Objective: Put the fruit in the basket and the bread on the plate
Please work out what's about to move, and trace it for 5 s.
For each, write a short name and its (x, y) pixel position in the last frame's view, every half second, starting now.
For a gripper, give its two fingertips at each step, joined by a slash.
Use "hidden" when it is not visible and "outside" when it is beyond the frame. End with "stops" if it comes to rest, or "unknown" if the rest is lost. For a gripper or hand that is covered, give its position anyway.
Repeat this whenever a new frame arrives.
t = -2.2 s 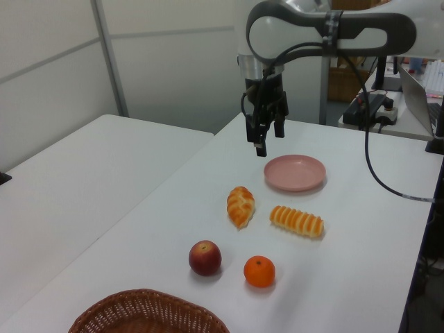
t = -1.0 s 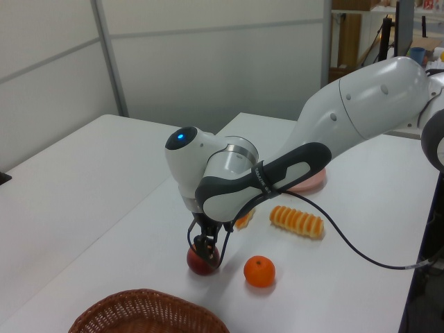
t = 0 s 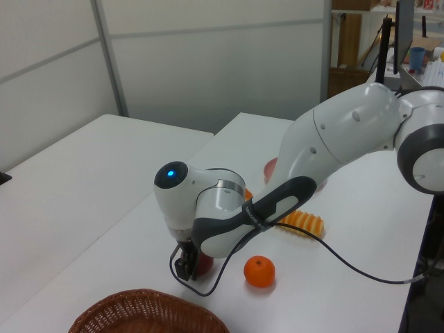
red apple: (198, 259) (186, 253) (173, 275) (167, 313) (172, 332) hidden hidden hidden hidden hidden hidden
croissant: (241, 207) (241, 207) (241, 207) (241, 207) (241, 207) (241, 207) (241, 207) (241, 207) (240, 207) (238, 204) (232, 189)
gripper: (209, 250)/(192, 278) (199, 247)/(182, 271) (186, 248)/(167, 276) (180, 307)/outside (184, 305)/outside (221, 199)/(192, 218) (262, 171)/(231, 177) (261, 187)/(231, 187) (254, 199)/(225, 199) (248, 204)/(232, 205) (236, 185)/(229, 185)

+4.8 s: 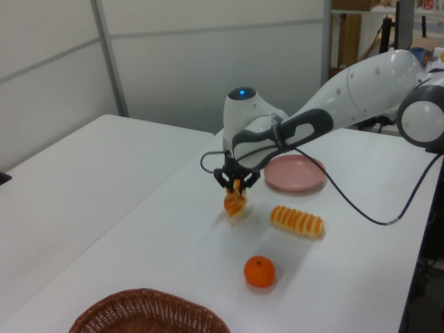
croissant: (235, 198) (257, 171) (278, 164) (282, 172) stops
gripper: (239, 196)/(232, 196) (253, 168)/(246, 168) (286, 164)/(280, 163) (291, 170)/(274, 168) (298, 159)/(271, 158) (289, 168)/(262, 177) (262, 186)/(239, 203) (254, 233)/(235, 257) (259, 257)/(241, 284) (261, 257)/(244, 285) (265, 258)/(252, 282)

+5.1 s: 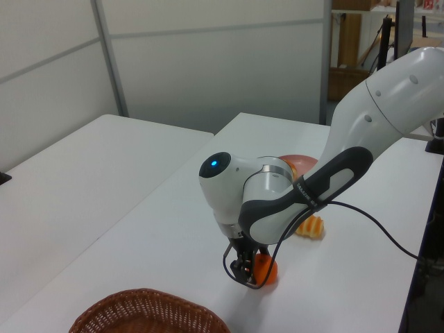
orange: (262, 269) (245, 253) (216, 263) (193, 308) hidden hidden hidden hidden hidden hidden hidden
long ridged bread roll: (297, 221) (297, 221) (297, 221) (297, 221) (297, 221) (297, 221) (297, 221) (297, 221) (297, 221) (296, 220) (291, 203)
gripper: (265, 258)/(253, 282) (250, 239)/(236, 260) (219, 245)/(198, 267) (200, 294)/(175, 319) (192, 295)/(159, 325) (233, 206)/(208, 229) (289, 185)/(271, 207) (302, 199)/(287, 220) (304, 202)/(292, 224) (306, 210)/(298, 231) (294, 208)/(290, 216)

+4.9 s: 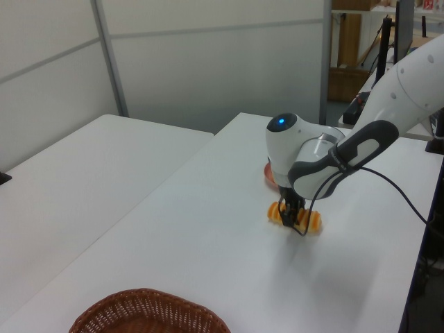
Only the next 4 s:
long ridged bread roll: (295, 217) (285, 173) (306, 159) (304, 166) stops
gripper: (301, 213)/(295, 225) (290, 170)/(284, 174) (310, 159)/(304, 162) (310, 165)/(300, 169) (318, 150)/(297, 159) (313, 142)/(292, 155) (306, 130)/(292, 148) (297, 138)/(286, 158) (295, 140)/(285, 159)

